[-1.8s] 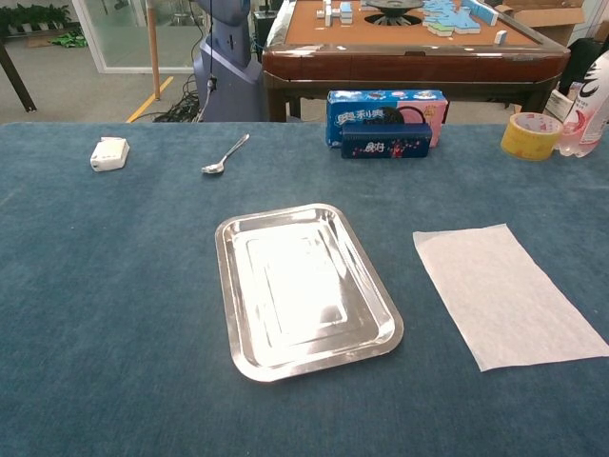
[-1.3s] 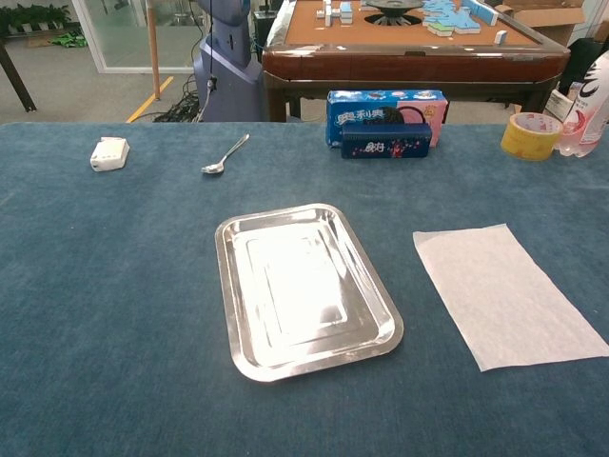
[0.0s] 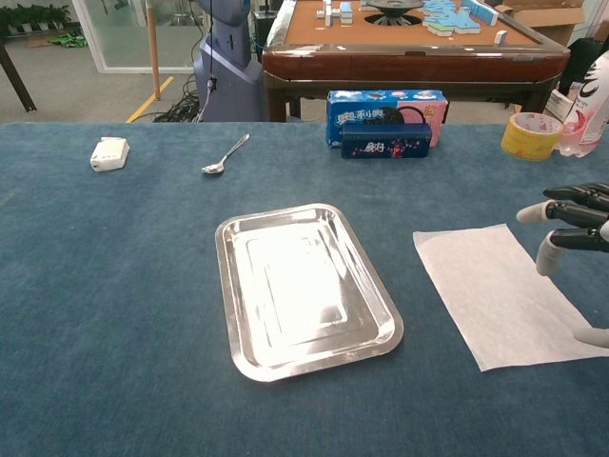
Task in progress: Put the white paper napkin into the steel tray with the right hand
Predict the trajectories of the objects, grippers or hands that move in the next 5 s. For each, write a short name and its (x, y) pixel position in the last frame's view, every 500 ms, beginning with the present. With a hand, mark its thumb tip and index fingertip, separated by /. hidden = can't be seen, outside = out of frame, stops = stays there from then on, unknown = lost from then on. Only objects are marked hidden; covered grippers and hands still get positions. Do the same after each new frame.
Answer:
five-fingered robot hand: (576, 334)/(544, 272) (552, 364)/(523, 300) (543, 343)/(520, 308) (558, 311)/(528, 316) (546, 313)/(516, 331) (529, 325)/(503, 343) (535, 328)/(510, 346) (549, 327)/(525, 345) (572, 303)/(545, 320) (602, 350)/(555, 290) (576, 362)/(533, 303)

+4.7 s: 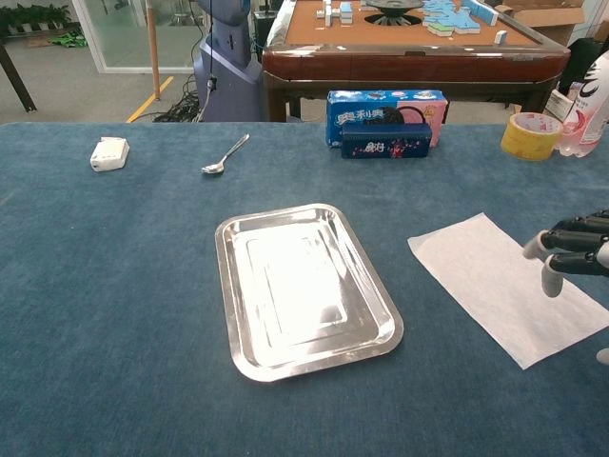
white paper napkin: (510, 288) (510, 288) (510, 288) (510, 288) (510, 288) (510, 288) (510, 288) (510, 287) (510, 283) (508, 274) (499, 255)
five-fingered robot hand: (599, 356)/(552, 294) (560, 367)/(521, 309) (543, 367)/(506, 314) (533, 368)/(502, 321) (531, 368)/(515, 330) (530, 368)/(521, 333) (531, 367)/(528, 335) (530, 361)/(525, 328) (528, 353)/(525, 325) (521, 327)/(521, 316) (506, 259)/(509, 250)

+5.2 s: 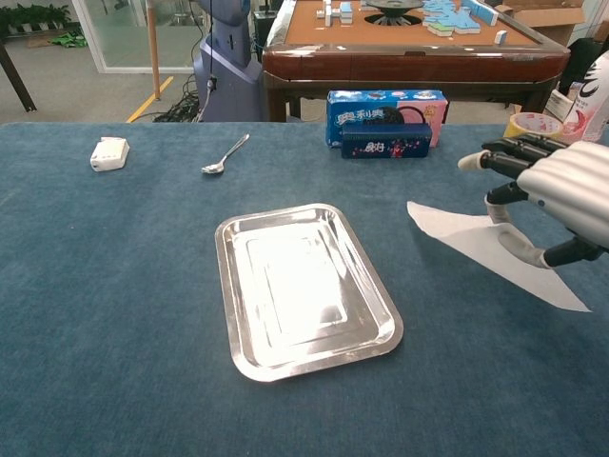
white paper napkin: (496, 248) (458, 231) (385, 223) (323, 229) (307, 239) (304, 250) (308, 257) (318, 275) stops
five-fingered robot hand: (501, 236)/(504, 228) (449, 210)/(453, 203) (376, 210)/(380, 202) (321, 227)/(325, 219) (305, 251)/(311, 244) (302, 271)/(308, 262) (307, 272)/(276, 250) (329, 300)/(256, 226) (337, 245)/(274, 181) (376, 235)/(345, 232) (392, 271)/(376, 285)

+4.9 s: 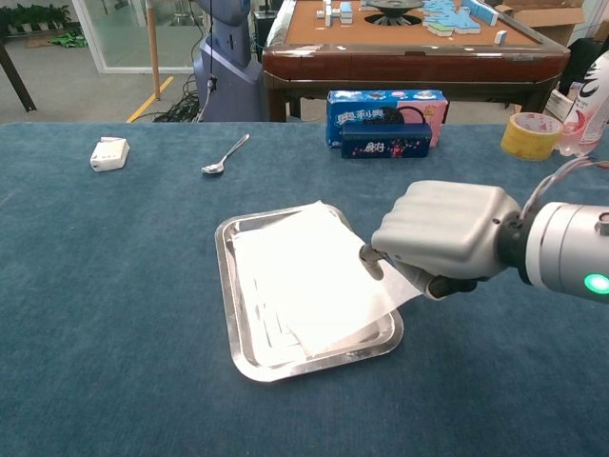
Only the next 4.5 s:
white paper napkin: (319, 276) (319, 276) (317, 277) (312, 280) (308, 283) (304, 288) stops
five-fingered robot hand: (397, 264)/(380, 278) (380, 290)/(365, 301) (371, 296)/(358, 308) (359, 301)/(344, 312) (348, 308)/(335, 319) (335, 314)/(322, 325) (330, 306)/(314, 319) (349, 251)/(325, 259) (481, 239)/(433, 186) outside

